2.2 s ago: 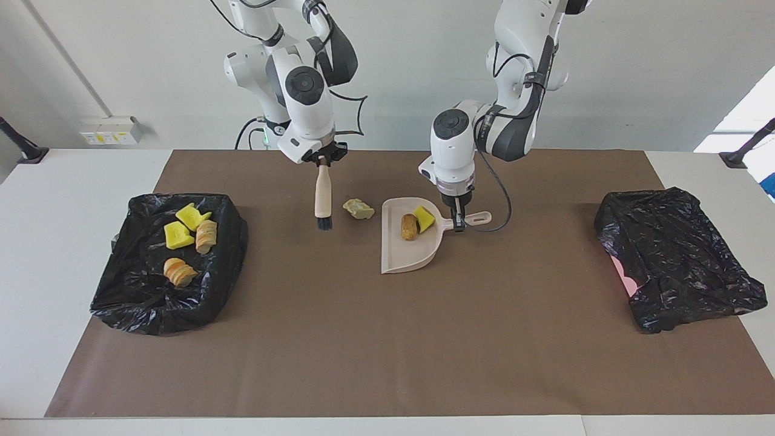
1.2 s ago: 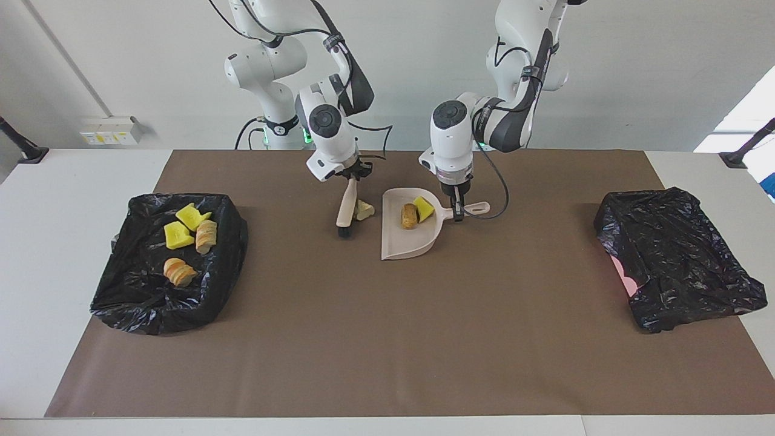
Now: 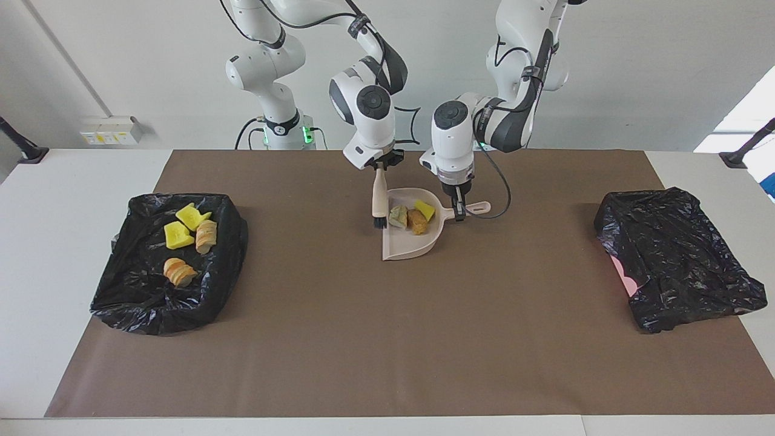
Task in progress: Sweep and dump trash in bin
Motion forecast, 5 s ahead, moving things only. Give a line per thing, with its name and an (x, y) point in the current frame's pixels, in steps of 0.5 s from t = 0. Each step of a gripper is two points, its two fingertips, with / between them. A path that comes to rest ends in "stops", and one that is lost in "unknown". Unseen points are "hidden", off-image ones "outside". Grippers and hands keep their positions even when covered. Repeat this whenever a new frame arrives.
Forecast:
beige hand brush with black bristles: (380, 196) (368, 182) (380, 177) (384, 174) (387, 172) stops
pale pink dustpan: (418, 222) (431, 232) (489, 235) (584, 226) (679, 217) (714, 212) (721, 210) (721, 207) (724, 204) (683, 219) (604, 243)
pale croissant piece: (398, 217) (410, 226) (466, 229) (562, 222) (659, 215) (684, 212) (679, 210) (638, 228) (634, 230) (634, 230) hidden
brown bread roll: (417, 222) (430, 230) (488, 231) (584, 221) (680, 211) (709, 206) (705, 207) (659, 224) (654, 225) (654, 225) hidden
yellow sponge piece: (424, 210) (436, 218) (491, 218) (577, 208) (664, 197) (700, 191) (707, 190) (668, 199) (655, 209) (654, 210) hidden
robot's left gripper: (458, 212)/(460, 220) (471, 217)/(474, 226) (535, 215)/(540, 224) (625, 205)/(634, 214) (713, 175)/(727, 181) (756, 164)/(771, 170) (770, 164)/outside outside outside (731, 172)/(744, 179) (628, 198)/(641, 204)
robot's right gripper: (377, 168)/(385, 168) (364, 152)/(372, 153) (378, 151)/(387, 152) (387, 152)/(394, 153) (386, 150)/(395, 151) (377, 152)/(401, 155) (355, 175)/(386, 177) (320, 190)/(355, 192) (266, 184)/(307, 185) (239, 169)/(281, 171) (209, 140)/(252, 144)

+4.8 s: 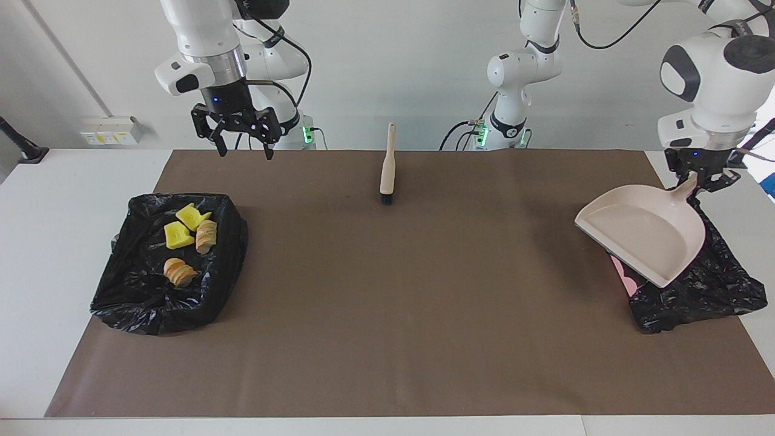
pale pink dustpan: (645, 231) (552, 256) (481, 263) (438, 274) (406, 280) (393, 279) stops
robot's left gripper: (682, 186)/(695, 193) (569, 207)/(582, 212) (466, 216)/(478, 218) (416, 232)/(428, 232) (401, 240)/(412, 240) (390, 237)/(400, 238) (383, 235)/(407, 237) (424, 223)/(461, 224) (545, 195)/(589, 199) (591, 154)/(637, 158) (598, 136)/(645, 141)
robot's right gripper: (225, 154)/(268, 157) (185, 137)/(229, 139) (183, 139)/(227, 141) (183, 139)/(227, 141) (177, 140)/(221, 141) stops

